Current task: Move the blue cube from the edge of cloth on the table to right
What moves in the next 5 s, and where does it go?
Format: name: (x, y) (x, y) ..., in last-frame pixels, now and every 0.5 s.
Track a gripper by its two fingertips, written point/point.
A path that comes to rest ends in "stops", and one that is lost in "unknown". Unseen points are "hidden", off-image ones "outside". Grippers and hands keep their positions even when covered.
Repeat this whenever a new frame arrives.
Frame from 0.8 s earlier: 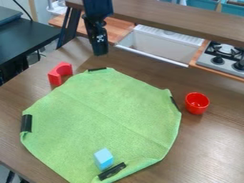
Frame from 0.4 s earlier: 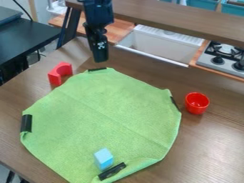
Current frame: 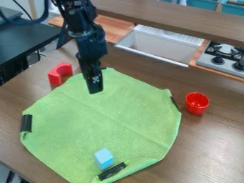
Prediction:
light blue cube: (104, 159) hidden hidden hidden (104, 156) (134, 136) (166, 127) (184, 133) (197, 142) stops
black robot gripper: (96, 92)/(90, 79) (100, 124)/(94, 110) (104, 156)/(97, 141) (106, 166)/(100, 153) (106, 162)/(102, 153) (138, 141)/(133, 132) (171, 132)/(165, 124) (190, 138)/(183, 130) (202, 148)/(196, 138) (171, 139)/(162, 126) (151, 133)/(143, 118)

